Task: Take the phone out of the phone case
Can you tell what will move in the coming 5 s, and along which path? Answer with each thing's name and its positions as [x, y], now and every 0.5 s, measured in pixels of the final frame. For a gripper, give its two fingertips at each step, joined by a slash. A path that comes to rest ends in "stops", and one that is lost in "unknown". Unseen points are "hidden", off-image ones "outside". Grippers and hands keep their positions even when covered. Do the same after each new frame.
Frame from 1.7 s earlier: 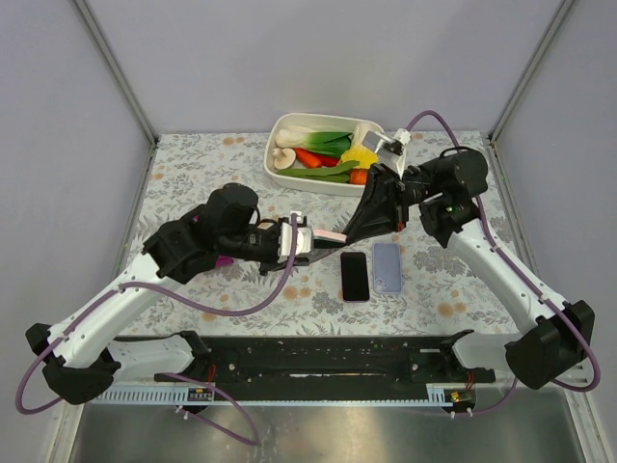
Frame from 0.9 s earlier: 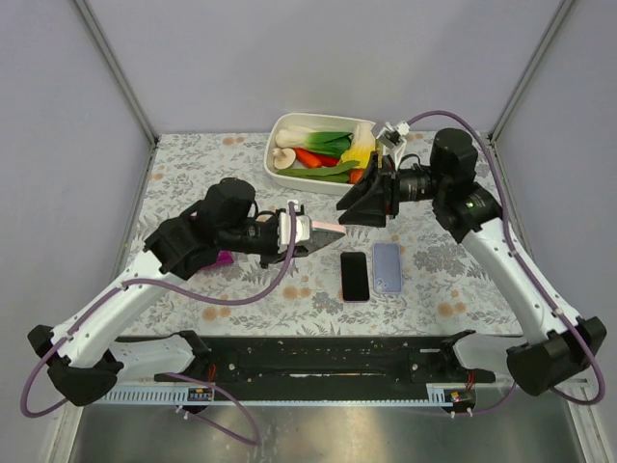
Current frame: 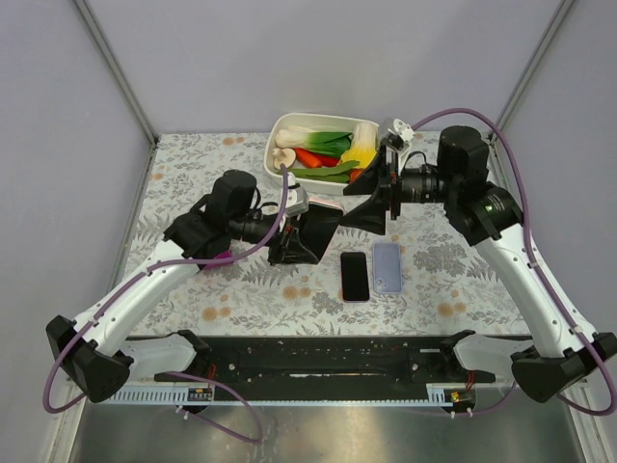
phone in pink case: [316, 230] [318, 229] [318, 235] [322, 243] [323, 247] [318, 244] [314, 231] [313, 210] [313, 211] [315, 216] [319, 222]
left gripper: [319, 260]/[312, 239] [320, 260]/[312, 238] [319, 261]/[309, 227] [323, 245]/[318, 217] [323, 235]/[320, 215] [318, 235]/[314, 221] [314, 224]/[308, 215] [308, 202]/[302, 196] [307, 203]/[301, 197] [307, 207]/[302, 202] [309, 212]/[304, 207]
right gripper: [340, 222]/[343, 192] [330, 216]/[336, 198] [328, 221]/[335, 207] [330, 229]/[337, 217] [332, 235]/[339, 220] [335, 240]/[341, 216] [334, 242]/[341, 217] [330, 240]/[339, 222] [332, 246]/[340, 231] [336, 251]/[343, 238] [341, 255]/[347, 242]

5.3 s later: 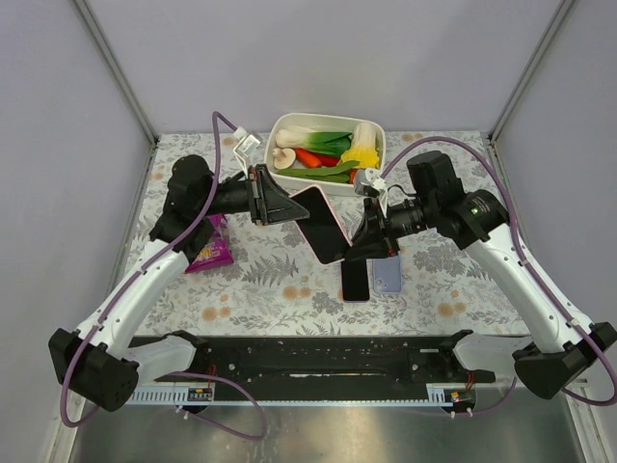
phone in pink case: [321, 225] [325, 225] [325, 227] [323, 227] [317, 224] [301, 213] [290, 205] stops
left gripper: [309, 215]/[305, 209] [313, 215]/[308, 209] [311, 219]/[307, 213] [310, 215]/[305, 210] [308, 211]/[303, 206] [303, 206]/[297, 198] [293, 202]/[286, 189] [277, 200]/[267, 179] [263, 200]/[247, 171] stops
right gripper: [344, 258]/[350, 244] [348, 258]/[353, 245] [348, 259]/[354, 246] [345, 262]/[350, 249] [341, 263]/[346, 249] [334, 255]/[339, 240] [329, 245]/[324, 222] [318, 232]/[300, 202] [299, 221]/[281, 194] stops

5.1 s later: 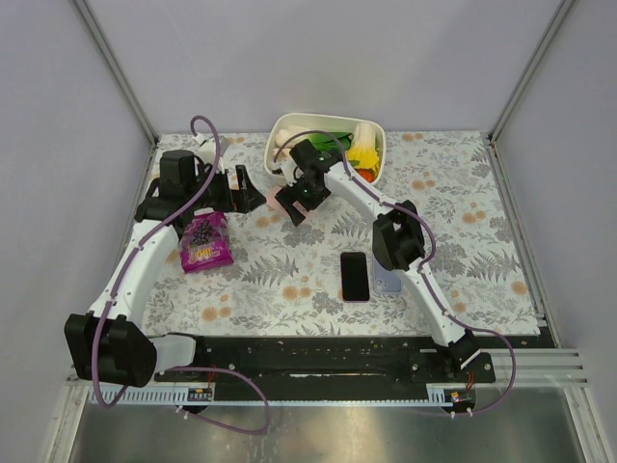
left gripper: [266, 201]/[246, 170] [267, 201]/[246, 170] [265, 194]/[248, 162] [270, 188]/[256, 155] [274, 200]/[287, 180] [273, 220]/[309, 208] [275, 221]/[310, 208] [280, 220]/[314, 207] [283, 222]/[317, 207] [283, 223]/[316, 207] [267, 217]/[300, 203]
right gripper: [297, 225]/[277, 196] [303, 226]/[279, 203] [296, 232]/[273, 210] [313, 233]/[292, 208] [349, 232]/[328, 203] [364, 236]/[346, 203] [362, 238]/[347, 203] [357, 239]/[346, 203] [352, 240]/[346, 202] [348, 241]/[346, 201] [345, 241]/[346, 200]

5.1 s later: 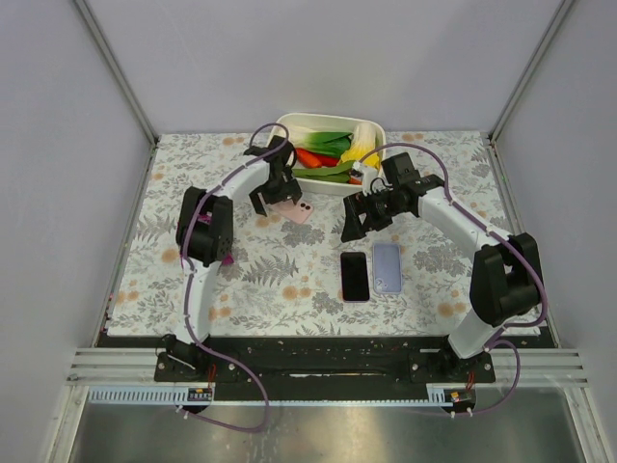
phone in pink case: [290, 207] [288, 205] [288, 205] [290, 206] [298, 208] [310, 209] [310, 210] [310, 211] [311, 212] [313, 213] [315, 214]
left gripper: [262, 215]/[296, 202] [269, 196]/[278, 196] [263, 196]/[276, 184] [263, 202]/[280, 189] [273, 215]/[292, 200] [291, 237]/[311, 217] [297, 221]/[312, 199] [298, 218]/[312, 195] [298, 226]/[317, 203] [297, 232]/[320, 215] [300, 237]/[324, 220]
right gripper: [344, 241]/[346, 200] [343, 242]/[345, 200] [342, 242]/[345, 200] [344, 237]/[345, 196] [349, 223]/[341, 195] [355, 210]/[331, 209] [352, 214]/[328, 212] [363, 227]/[339, 223] [372, 228]/[347, 223] [374, 228]/[349, 222] [382, 226]/[358, 219]

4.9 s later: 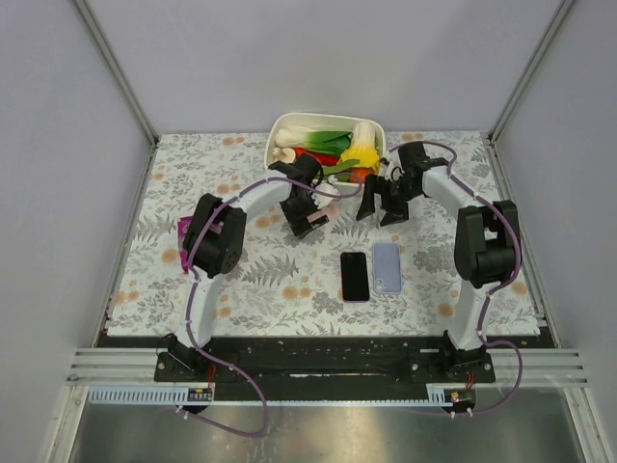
phone in pink case: [315, 214] [315, 214] [315, 214] [316, 215] [317, 216] [327, 238] [327, 236] [320, 231] [317, 231] [314, 230] [309, 226]
left gripper: [300, 237]/[324, 221] [303, 234]/[325, 213] [304, 234]/[325, 211] [303, 235]/[325, 212] [303, 235]/[324, 214] [312, 246]/[323, 228] [314, 228]/[319, 221] [301, 220]/[316, 223] [296, 218]/[314, 223] [293, 218]/[311, 222] [289, 216]/[304, 216]
right gripper: [382, 226]/[358, 219] [380, 228]/[357, 221] [379, 228]/[355, 221] [379, 228]/[356, 221] [381, 228]/[358, 221] [379, 229]/[357, 221] [375, 232]/[355, 228] [343, 241]/[340, 212] [347, 253]/[328, 228] [342, 256]/[320, 234] [333, 244]/[314, 224]

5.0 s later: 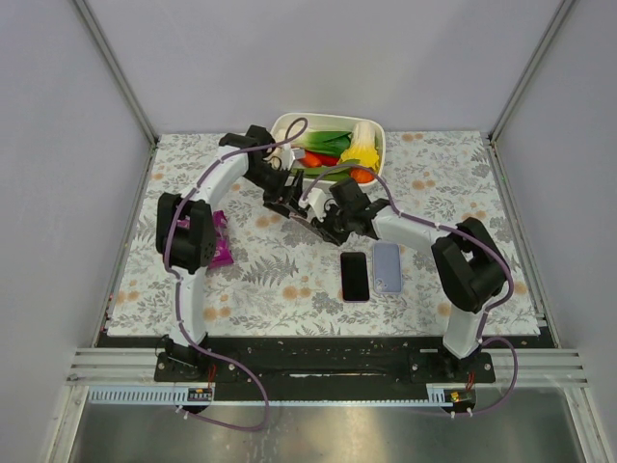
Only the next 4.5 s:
phone in pink case: [308, 226] [316, 238] [318, 251] [319, 254] [319, 258] [313, 245] [315, 243] stops
left gripper: [288, 216]/[304, 216] [288, 223]/[299, 222] [287, 234]/[293, 232] [298, 242]/[303, 238] [309, 249]/[313, 244] [303, 238]/[308, 234] [306, 244]/[304, 213] [313, 231]/[310, 213] [317, 225]/[316, 216] [318, 224]/[319, 218]
right gripper: [333, 243]/[313, 224] [335, 250]/[320, 230] [333, 263]/[331, 247] [331, 265]/[332, 249] [330, 267]/[333, 252] [327, 265]/[333, 251] [325, 264]/[332, 252] [326, 260]/[334, 249] [330, 259]/[337, 249] [333, 260]/[339, 250]

